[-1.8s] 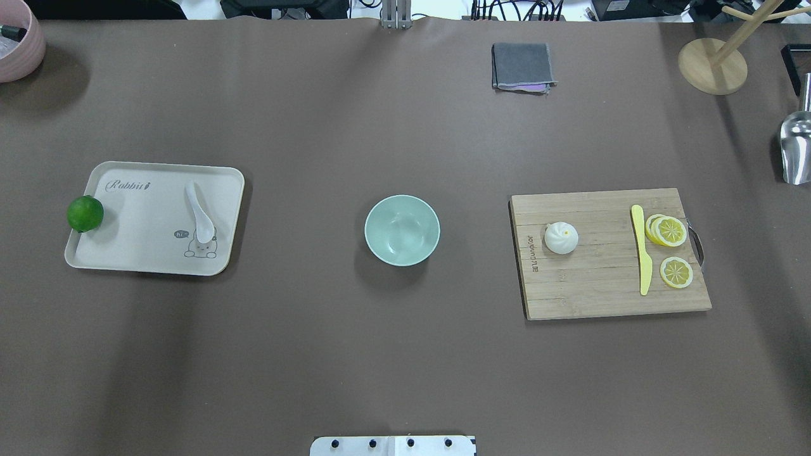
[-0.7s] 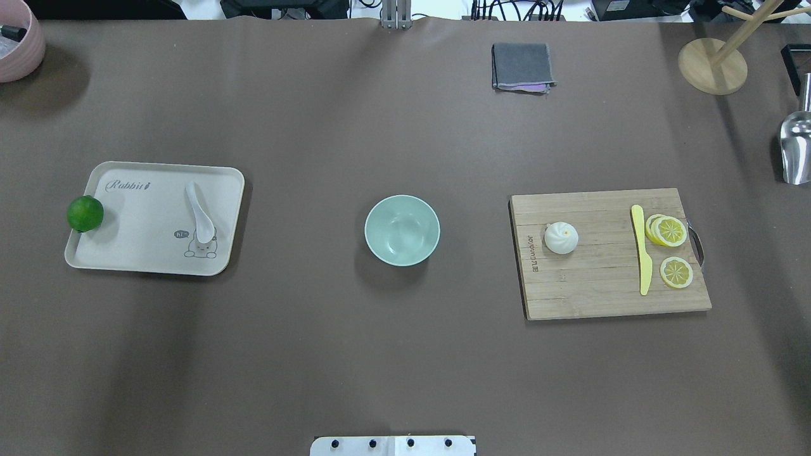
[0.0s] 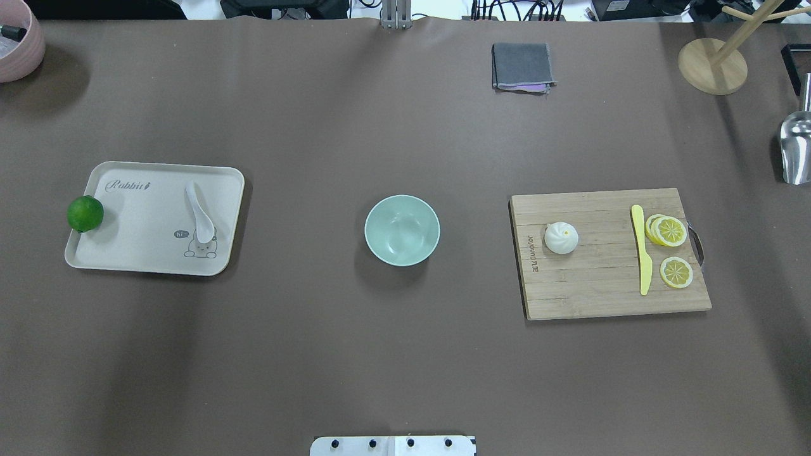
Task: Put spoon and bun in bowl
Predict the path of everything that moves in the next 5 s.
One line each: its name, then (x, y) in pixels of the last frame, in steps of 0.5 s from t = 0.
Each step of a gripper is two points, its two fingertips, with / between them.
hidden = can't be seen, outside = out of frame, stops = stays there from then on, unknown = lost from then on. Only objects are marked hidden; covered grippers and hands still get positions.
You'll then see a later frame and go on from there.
robot's left gripper: outside outside outside outside outside (51, 176)/(96, 167) (148, 179)/(189, 167) (179, 195)/(212, 185) (183, 211)/(211, 203) (188, 213)/(206, 208) (204, 209)/(207, 208)
robot's right gripper: outside outside outside outside outside (732, 203)/(771, 195) (621, 203)/(663, 197) (577, 214)/(618, 207) (565, 217)/(605, 210) stops

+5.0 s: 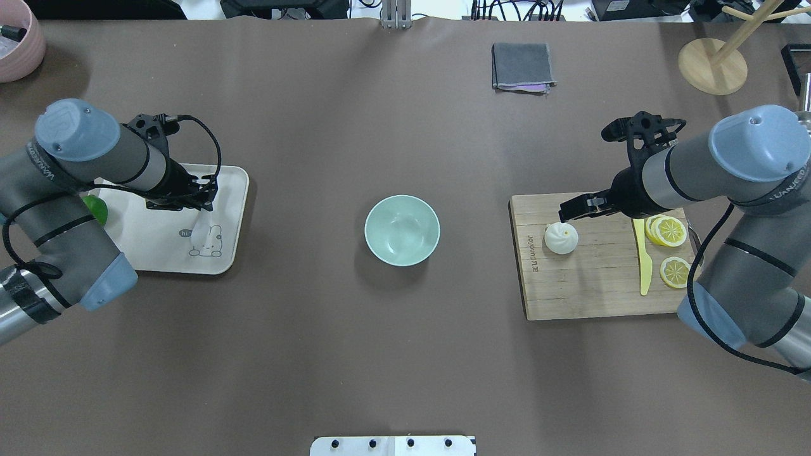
white ceramic spoon: (203, 217) (268, 211) (326, 207) (371, 205) (381, 201) (387, 198) (397, 207) (407, 224) stops
white steamed bun: (561, 238) (561, 238) (561, 238) (561, 238) (561, 240) (561, 240) (552, 233) (519, 219) (475, 214) (431, 217) (403, 231)
robot's left gripper: (206, 207)/(209, 207) (260, 193)/(263, 192) (338, 196)/(342, 196) (377, 193)/(380, 192) (383, 191)/(386, 190) (389, 186)/(392, 185) (395, 192)/(399, 191) (382, 196)/(412, 189) (271, 176)/(314, 166) (187, 177)/(228, 170) (170, 181)/(212, 173)
robot's right gripper: (562, 217)/(603, 210) (549, 215)/(589, 207) (547, 222)/(583, 215) (552, 227)/(580, 221) (549, 236)/(578, 230) (552, 239)/(570, 235) (554, 232)/(562, 230) (518, 213)/(523, 212) (461, 208)/(467, 208) (408, 211)/(417, 211) (412, 215)/(451, 216)

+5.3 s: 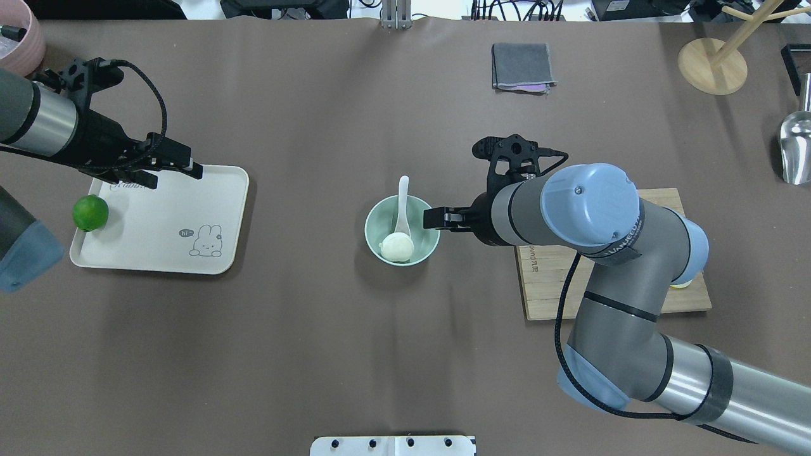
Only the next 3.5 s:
robot's left gripper: (159, 182)/(201, 174) (138, 174)/(180, 165) (13, 174)/(55, 178) outside outside outside outside outside
robot's right gripper: (433, 221)/(482, 223) (490, 195)/(537, 199) (674, 169)/(720, 162) outside outside stops

